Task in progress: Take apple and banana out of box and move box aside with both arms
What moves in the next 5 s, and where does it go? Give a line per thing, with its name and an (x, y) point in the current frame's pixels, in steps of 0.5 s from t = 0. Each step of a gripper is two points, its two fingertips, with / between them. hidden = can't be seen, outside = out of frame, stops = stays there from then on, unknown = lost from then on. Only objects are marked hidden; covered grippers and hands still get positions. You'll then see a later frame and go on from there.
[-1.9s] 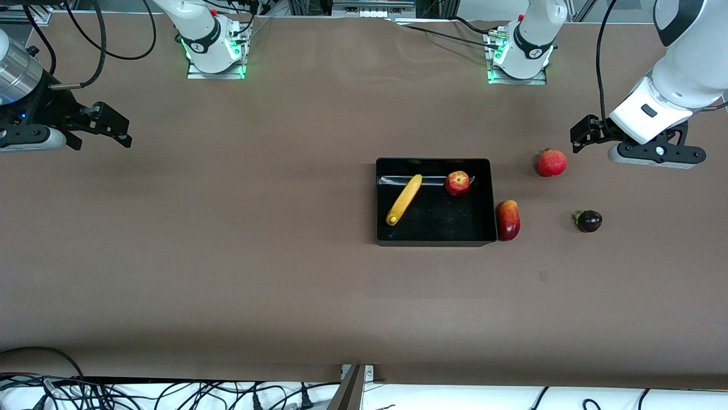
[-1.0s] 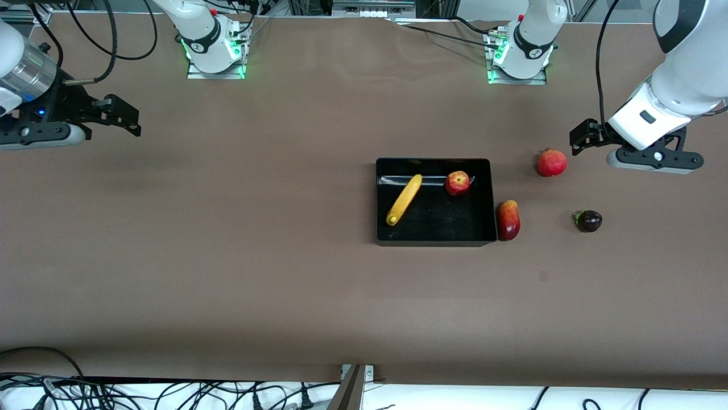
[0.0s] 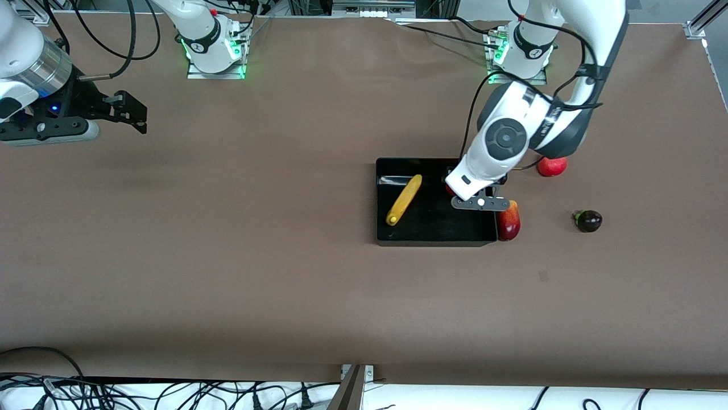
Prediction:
small red-yellow apple: (457, 182) (457, 182) (457, 182) hidden hidden (562, 183) (562, 181) (543, 183) (529, 182) stops
robot's left gripper: (452, 182)/(485, 183) (449, 184)/(479, 186) (442, 181)/(471, 183) (449, 182)/(470, 183) (486, 172)/(511, 174) (546, 183)/(570, 190) (553, 178)/(574, 185) (531, 180)/(551, 187) (519, 180)/(539, 187) (513, 183)/(541, 194) (477, 177)/(508, 194)

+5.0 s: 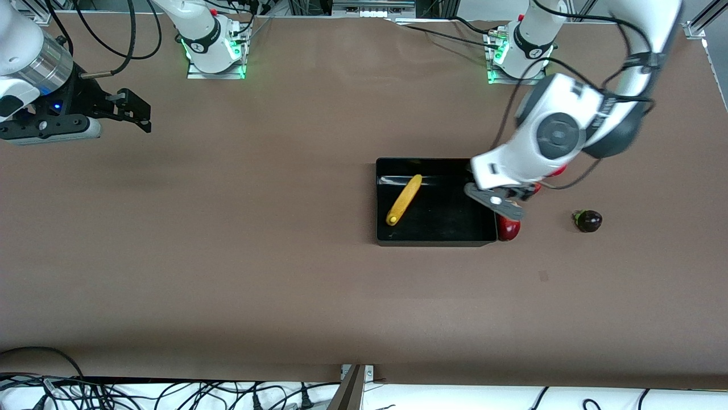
yellow banana: (404, 199) (404, 199) (404, 199) (404, 199) (409, 205) (444, 204) (521, 216) (557, 233) (540, 237) stops
robot's left gripper: (473, 176)/(504, 194) (404, 187)/(428, 206) (395, 190)/(419, 207) (391, 196)/(411, 207) (397, 205)/(409, 211) (429, 200)/(444, 204) (512, 212)/(527, 213) (549, 234)/(563, 237) (540, 236)/(570, 243) (554, 235)/(585, 245) (581, 220)/(621, 234)

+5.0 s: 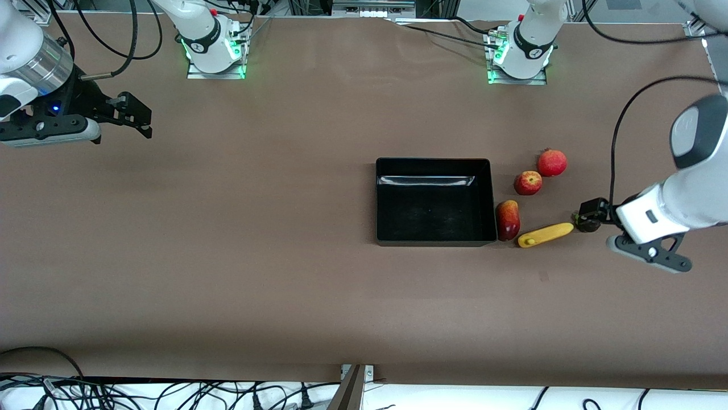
black rectangular box: (436, 202) (436, 202) (436, 202) (436, 202) (436, 202) (436, 202) (436, 202) (423, 206) (393, 216) (362, 226) (274, 212)
robot's left gripper: (582, 220)/(623, 234) (610, 193)/(659, 204) (601, 175)/(649, 182) (595, 170)/(642, 176) (592, 169)/(638, 175) (590, 168)/(636, 175) (587, 162)/(632, 168) stops
robot's right gripper: (102, 140)/(148, 135) (100, 146)/(147, 140) (96, 145)/(144, 140) (95, 145)/(143, 139) (178, 147)/(218, 134) (297, 170)/(332, 164) (356, 189)/(387, 188) (368, 194)/(392, 195) (373, 204)/(375, 205) (310, 228)/(311, 228) (215, 221)/(216, 220)

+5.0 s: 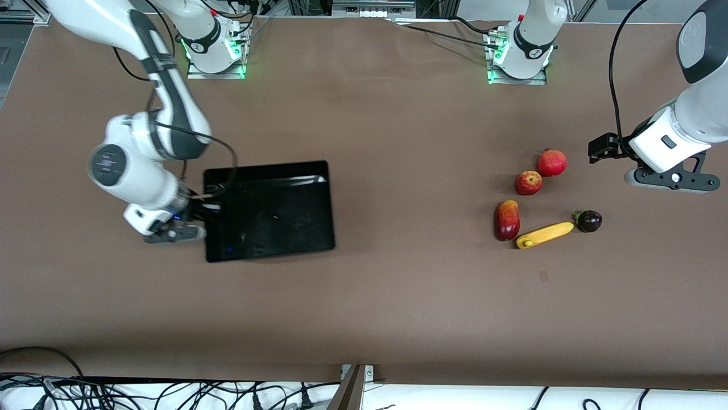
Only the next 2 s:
black rectangular box: (270, 211) (227, 202) stops
robot's left gripper: (592, 160)/(636, 165) (592, 159)/(636, 164) (599, 163)/(645, 168) (598, 171)/(645, 176) (597, 171)/(644, 177)
robot's right gripper: (212, 219)/(213, 219) (174, 208)/(176, 208) (171, 209)/(180, 208) (140, 211)/(173, 205) (92, 181)/(133, 175)

